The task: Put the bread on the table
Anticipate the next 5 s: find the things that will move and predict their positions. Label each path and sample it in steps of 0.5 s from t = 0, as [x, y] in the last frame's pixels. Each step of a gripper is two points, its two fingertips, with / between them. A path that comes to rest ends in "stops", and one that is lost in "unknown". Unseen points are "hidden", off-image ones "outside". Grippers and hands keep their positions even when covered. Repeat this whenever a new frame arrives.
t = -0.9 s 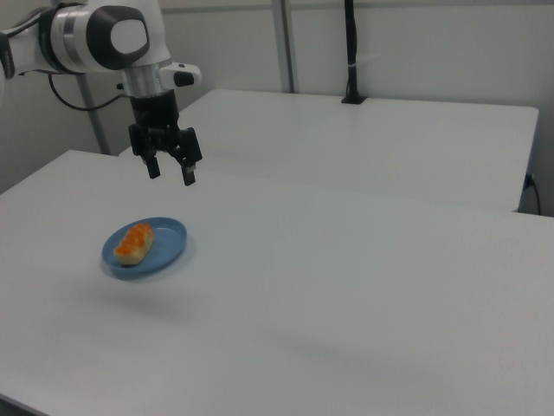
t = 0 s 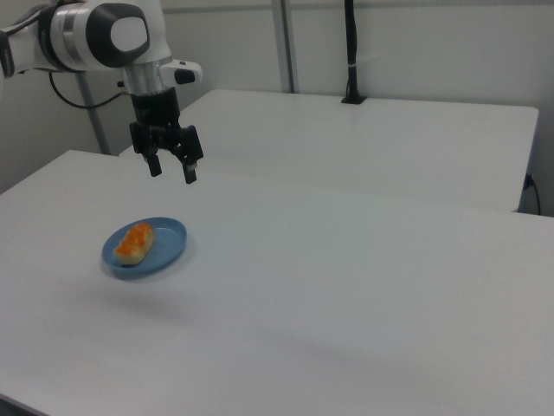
bread with orange topping: [134, 244] [134, 244] [134, 244] [134, 244] [135, 239] [122, 233] [83, 228] [73, 253] [80, 282] [85, 297] [86, 300]
gripper: [191, 183]/[159, 177] [154, 176]/[121, 173] [140, 199]/[110, 196] [146, 235]/[117, 233] [143, 250]/[123, 249] [138, 227]/[124, 226] [96, 213]/[79, 213] [75, 250]/[57, 249] [91, 299]/[75, 298] [99, 297]/[71, 291] [112, 205]/[85, 199]

